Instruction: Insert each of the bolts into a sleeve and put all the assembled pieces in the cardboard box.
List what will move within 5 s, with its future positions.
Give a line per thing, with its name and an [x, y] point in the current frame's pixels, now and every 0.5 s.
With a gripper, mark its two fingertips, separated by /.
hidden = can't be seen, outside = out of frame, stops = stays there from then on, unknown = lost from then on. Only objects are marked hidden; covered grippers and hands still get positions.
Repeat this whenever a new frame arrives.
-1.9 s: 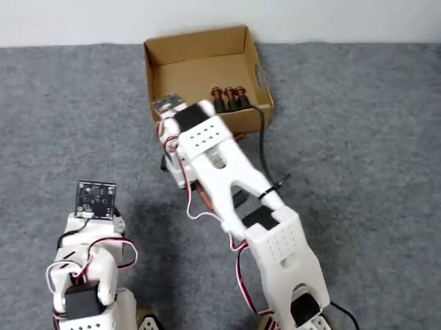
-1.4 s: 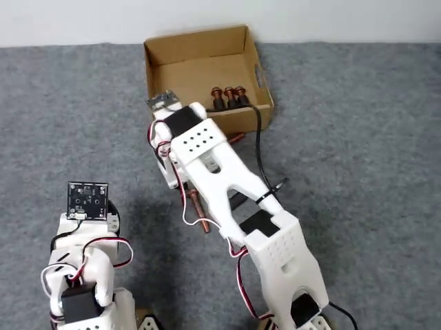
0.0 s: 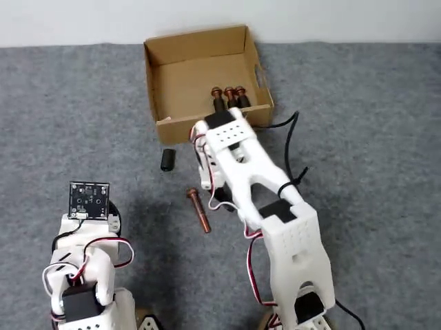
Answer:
copper bolt: [198, 210] [198, 210] [198, 210] [198, 210] [198, 210] [198, 210] [198, 210] [198, 210] [199, 210] [197, 209] [191, 200]
black sleeve: [236, 201] [235, 200] [234, 199] [235, 161] [283, 197] hidden [317, 221] [321, 222] [321, 222] [321, 222] [316, 220]
left gripper: [103, 201]/[110, 201] [103, 201]/[110, 201] [103, 201]/[110, 201] [94, 190]/[101, 190] [99, 195]/[105, 194] [96, 184]/[104, 183] [148, 191]/[162, 191] [184, 195]/[204, 195] [188, 195]/[208, 195] [188, 199]/[201, 199] [185, 190]/[197, 190]
right gripper: [225, 204]/[245, 190] [227, 201]/[243, 191] [228, 202]/[240, 196] [229, 160]/[242, 159] [277, 199]/[291, 200] [285, 210]/[300, 214] [305, 216]/[323, 223] [309, 217]/[328, 225] [309, 217]/[328, 225] [309, 217]/[328, 225] [304, 217]/[323, 222]

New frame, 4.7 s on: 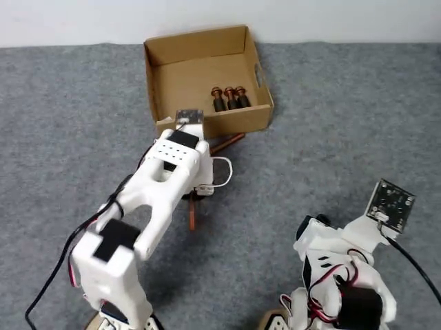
copper bolt: [192, 207] [191, 195] [180, 168] [189, 181] [199, 193] [208, 214] [208, 222] [223, 218] [255, 196] [250, 152] [236, 87]
black sleeve: [321, 222] [312, 219] [261, 219] [240, 221] [218, 223] [215, 226] [215, 227] [224, 218] [255, 196] [250, 151] [236, 86]
left gripper: [187, 197]/[198, 197] [183, 186]/[196, 186] [165, 151]/[182, 149] [174, 164]/[190, 165] [183, 177]/[199, 180] [193, 199]/[209, 204] [194, 208]/[210, 215] [174, 202]/[201, 212] [126, 191]/[139, 193] [121, 193]/[127, 193] [123, 197]/[129, 197]
right gripper: [309, 217]/[328, 225] [300, 217]/[320, 220] [252, 218]/[269, 214] [230, 221]/[247, 213] [208, 224]/[224, 212] [206, 227]/[220, 212] [205, 229]/[220, 212] [215, 216]/[232, 202] [244, 189]/[263, 186] [237, 145]/[257, 144] [224, 82]/[245, 80]

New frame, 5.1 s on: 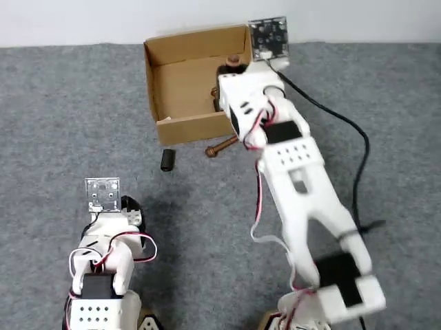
copper bolt: [234, 74] [222, 80] hidden hidden hidden hidden [226, 106] stops
black sleeve: [234, 73] [221, 78] hidden hidden hidden hidden [226, 105] stops
copper bolt in black sleeve: [218, 102] hidden hidden [172, 107] hidden hidden hidden hidden hidden hidden hidden
left gripper: [123, 197]/[129, 197] [123, 199]/[129, 199] [118, 199]/[124, 199] [113, 200]/[119, 200] stops
right gripper: [222, 68]/[243, 67] [212, 75]/[229, 72] [199, 98]/[217, 95] [186, 121]/[205, 117] [178, 137]/[197, 133] [172, 150]/[192, 144] [167, 163]/[187, 156] [164, 167]/[183, 159] [167, 168]/[185, 161] [175, 173]/[189, 167] [178, 175]/[191, 170]

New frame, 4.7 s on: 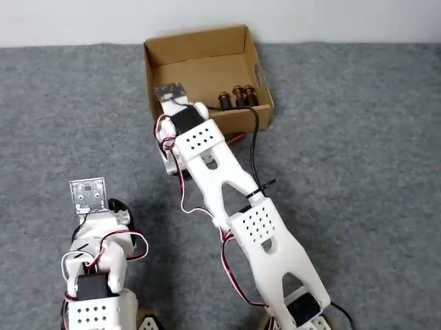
copper bolt: [225, 145] [225, 145] [225, 145] [225, 145] [225, 145] [225, 145] [225, 145] [225, 145] [226, 146] [215, 167] [204, 188]
black sleeve: hidden hidden hidden hidden [311, 207] [315, 212] [317, 216] stops
left gripper: [111, 200]/[117, 200] [112, 200]/[118, 200] [113, 199]/[119, 199] [120, 193]/[126, 193] [138, 183]/[147, 185] [165, 167]/[181, 170] [185, 158]/[202, 160] [198, 155]/[215, 159] [212, 152]/[227, 157] [202, 171]/[215, 175] [193, 190]/[204, 194]
right gripper: [178, 175]/[191, 169] [178, 176]/[191, 170] [179, 176]/[192, 172] [227, 176]/[241, 175] [281, 192]/[297, 195] [304, 209]/[322, 215] [307, 212]/[325, 219] stops

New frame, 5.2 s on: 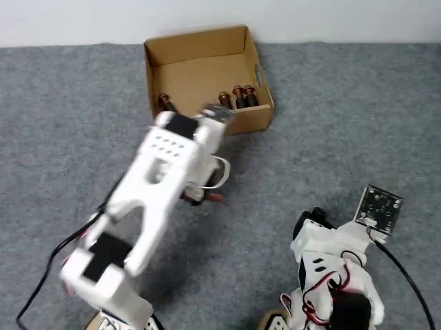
copper bolt: [200, 197] [162, 195] [156, 208] [155, 227] [153, 230] [153, 230] [152, 231] [151, 226] [147, 193] [142, 184] [149, 188]
left gripper: [189, 197]/[199, 201] [149, 196]/[159, 200] [145, 205]/[159, 207] [149, 206]/[184, 213] [138, 218]/[175, 226] [134, 212]/[157, 227] [143, 218]/[150, 241] [145, 223]/[150, 234] [143, 192]/[150, 200] [139, 189]/[147, 185] [137, 190]/[152, 173]

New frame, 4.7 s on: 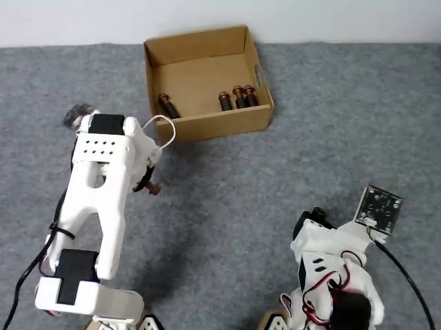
copper bolt: [140, 180] [155, 192] [152, 190] [149, 188] [149, 189] [149, 190] [150, 195] [150, 201] hidden [125, 162] [163, 175]
black sleeve: [317, 216] [317, 216] [317, 216] [317, 216] [317, 216] [317, 216] [317, 216] [314, 217] [294, 216] [255, 210] [213, 222]
left gripper: [138, 187]/[146, 179] [136, 192]/[156, 169] [138, 184]/[161, 181] [139, 177]/[160, 192] [141, 178]/[145, 197] [150, 183]/[153, 200] [154, 191]/[156, 202] [147, 190]/[151, 200] [130, 172]/[139, 177] [118, 156]/[131, 154] [153, 168]/[168, 166]
right gripper: [307, 212]/[325, 219] [307, 212]/[325, 219] [307, 212]/[325, 219] [307, 212]/[325, 219] [307, 212]/[325, 219] [307, 212]/[325, 219] [307, 212]/[325, 219] [303, 214]/[322, 220] [283, 215]/[301, 218] [244, 211]/[262, 209] [204, 224]/[220, 214]

